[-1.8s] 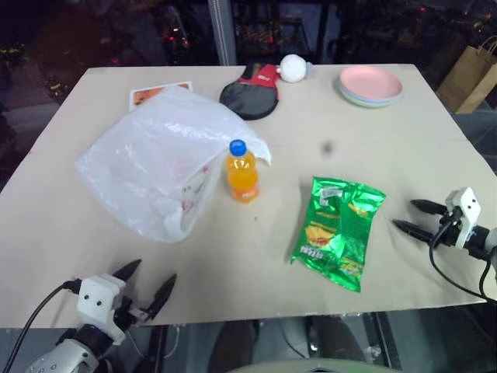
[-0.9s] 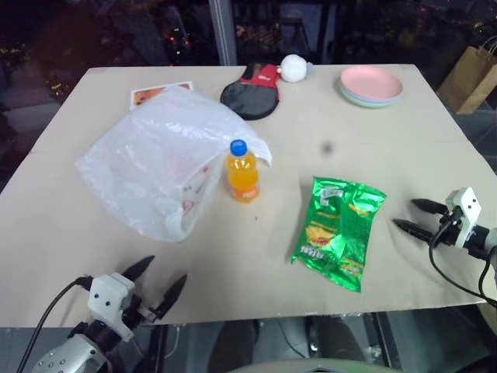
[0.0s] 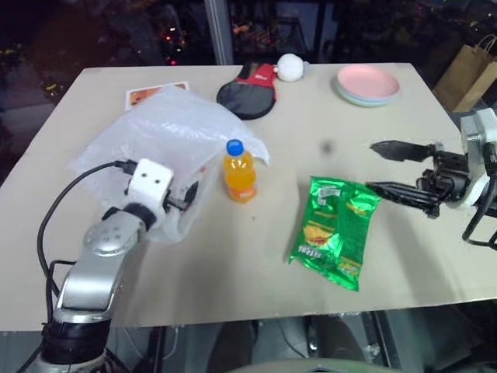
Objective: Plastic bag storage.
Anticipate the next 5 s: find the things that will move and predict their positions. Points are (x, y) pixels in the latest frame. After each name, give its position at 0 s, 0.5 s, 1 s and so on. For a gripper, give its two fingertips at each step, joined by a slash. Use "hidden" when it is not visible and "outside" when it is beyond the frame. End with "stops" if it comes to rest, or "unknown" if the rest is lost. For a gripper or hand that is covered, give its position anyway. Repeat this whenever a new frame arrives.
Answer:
white plastic bag: (165, 158) (166, 152) (166, 152) (166, 162) (168, 164) (167, 165) (156, 155) (152, 152) (157, 160) stops
orange soda bottle: (242, 173) (242, 173) (242, 173) (242, 173) (242, 173) (242, 173) (242, 173) (240, 173) (236, 172) (239, 150) (242, 121)
left gripper: (165, 174)/(198, 181) (162, 165)/(193, 186) (156, 167)/(186, 194) (146, 197)/(175, 223) (142, 205)/(177, 214) (155, 208)/(175, 210) (161, 184)/(166, 186) (153, 170)/(156, 172) (143, 174)/(145, 176) (140, 172)/(142, 174) (148, 168)/(150, 171)
right gripper: (370, 147)/(365, 184) (342, 164)/(336, 205) (344, 161)/(336, 200) (344, 159)/(335, 196) (338, 155)/(329, 192) (337, 153)/(327, 190) (331, 153)/(322, 189) (295, 156)/(285, 187) (241, 159)/(229, 183) (234, 139)/(226, 150) (240, 107)/(233, 111)

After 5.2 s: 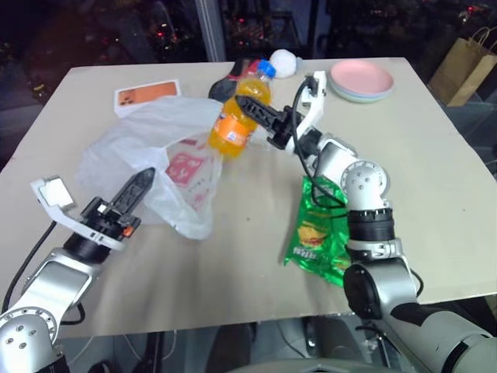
white plastic bag: (159, 162) (169, 153) (190, 157) (189, 171) (178, 161) (172, 161) (193, 157) (229, 153) (238, 155) (250, 159) (251, 160)
orange soda bottle: (241, 111) (232, 178) (228, 200) (245, 157) (259, 173) (250, 169) (244, 169) (246, 184) (266, 178) stops
left gripper: (152, 167)/(155, 169) (207, 155)/(209, 158) (212, 155)/(214, 158) (214, 186)/(217, 189) (182, 163)/(184, 164) (173, 183)/(176, 184) (213, 159)/(216, 160) (241, 148)/(243, 151) (211, 146)/(214, 148) (197, 158)/(200, 160) (204, 158)/(207, 160)
right gripper: (241, 96)/(235, 97) (218, 164)/(215, 171) (217, 176)/(215, 182) (245, 137)/(239, 141) (258, 151)/(253, 155) (248, 148)/(244, 152) (238, 152)/(233, 156) (240, 155)/(235, 163) (266, 140)/(277, 154) (341, 170)/(327, 179) (369, 193)/(359, 199)

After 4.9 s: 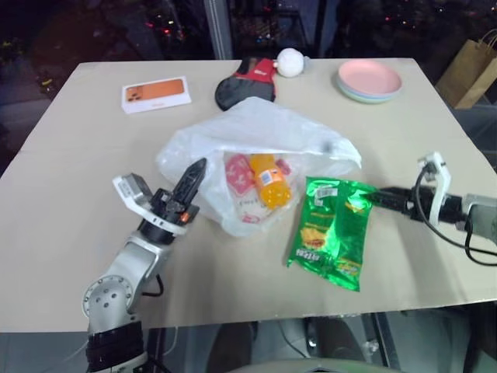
white plastic bag: (251, 160) (250, 161) (249, 161) (249, 163) (243, 165) (235, 167) (227, 167) (230, 166) (231, 166) stops
orange soda bottle: (268, 177) (268, 177) (268, 177) (268, 177) hidden hidden hidden (247, 163) stops
green chip bag: (332, 231) (324, 233) (316, 234) (290, 210) (278, 196) (273, 179) (270, 163) (279, 167) stops
left gripper: (203, 158)/(207, 160) (204, 160)/(207, 162) (205, 161)/(207, 164) (208, 162)/(210, 165) (214, 165)/(216, 167) (221, 168)/(223, 170) (226, 170)/(228, 172) (227, 169)/(229, 171) (228, 170)/(230, 173) (234, 198)/(240, 207) (237, 235)/(248, 255)
right gripper: (373, 190)/(363, 197) (352, 205)/(345, 206) (332, 219)/(327, 216) (302, 197)/(298, 195) (287, 180)/(283, 180) (277, 158)/(273, 157) (269, 133)/(266, 132) (297, 143)/(285, 146) (333, 128)/(313, 143) (332, 138)/(316, 154) (328, 141)/(320, 148)

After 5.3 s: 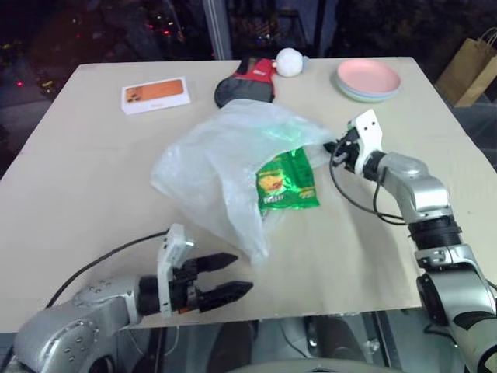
white plastic bag: (232, 169) (231, 165) (230, 164) (230, 162) (237, 164) (237, 164) (231, 161) (229, 160) (231, 157) (236, 146) (236, 145)
orange soda bottle: (247, 163) (247, 163) (247, 163) (247, 163) hidden hidden (245, 159) (245, 159) (245, 156) (239, 141) (238, 138)
left gripper: (238, 257)/(253, 284) (255, 223)/(281, 246) (260, 216)/(283, 234) (267, 215)/(277, 221) (227, 181)/(230, 183) (221, 182)/(232, 192) (259, 226)/(283, 249) (237, 194)/(265, 213) (186, 183)/(217, 190) (191, 152)/(221, 160) (202, 161)/(224, 179)
right gripper: (325, 143)/(323, 145) (319, 145)/(317, 147) (315, 149)/(312, 152) (314, 151)/(311, 153) (323, 140)/(320, 143) (325, 136)/(322, 138) (317, 140)/(314, 141) (312, 145)/(310, 148) stops

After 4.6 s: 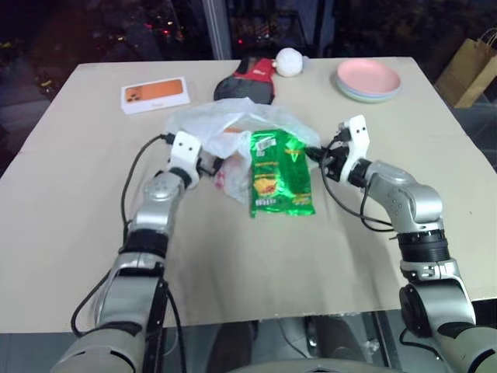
white plastic bag: (237, 144) (236, 145) (235, 145) (235, 145) (235, 145) (236, 141) (247, 114) (255, 113) (260, 120) (261, 124) (262, 126)
orange soda bottle: (238, 138) (238, 138) (238, 138) (238, 138) (238, 138) hidden hidden hidden (248, 148) stops
green chip bag: (280, 173) (280, 173) (280, 173) (280, 173) (280, 173) (282, 173) (306, 181) (307, 189) (302, 192) (300, 190) (297, 188)
left gripper: (195, 145)/(224, 154) (204, 165)/(223, 185) (234, 170)/(256, 196) (245, 162)/(273, 178) (248, 161)/(261, 165) (246, 143)/(251, 145) (219, 62)/(223, 65) (213, 76)/(215, 79) (218, 98)/(221, 101) (224, 107)/(226, 110) (229, 115)/(231, 117)
right gripper: (306, 147)/(304, 149) (310, 147)/(308, 149) (311, 148)/(308, 150) (308, 150)/(305, 153) (306, 152)/(304, 154) (310, 150)/(308, 153) (346, 129)/(343, 131) (357, 131)/(354, 133) (359, 164)/(347, 175) (344, 184)/(334, 194) (325, 199)/(320, 204)

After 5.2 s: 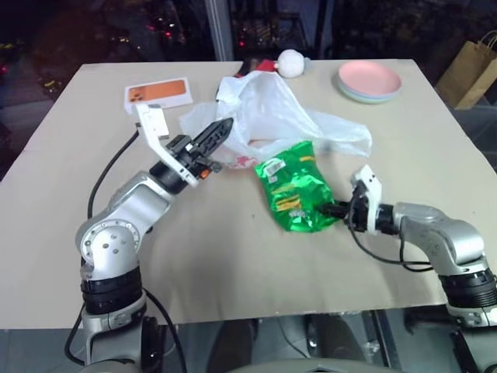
white plastic bag: (262, 127) (262, 131) (260, 138) (252, 142) (249, 138) (280, 138) (288, 144) (295, 145) (294, 146) stops
orange soda bottle: (248, 148) hidden hidden hidden (250, 142) (278, 143) (292, 155) stops
green chip bag: (297, 187) (296, 178) (288, 171) (266, 156) (251, 144) (268, 147) (270, 154) stops
left gripper: (231, 117)/(233, 120) (238, 135)/(240, 137) (246, 156)/(248, 159) (256, 176)/(258, 180) (250, 158)/(252, 161) (241, 146)/(243, 149) (240, 144)/(243, 146) (244, 143)/(246, 145) (247, 144)/(249, 147) stops
right gripper: (318, 205)/(315, 208) (318, 197)/(314, 199) (311, 190)/(308, 193) (287, 172)/(284, 175) (283, 151)/(269, 157) (337, 95)/(320, 113) (355, 53)/(351, 62) (381, 25)/(377, 29) (381, 88)/(377, 92) (393, 92)/(390, 95) (367, 121)/(349, 134)

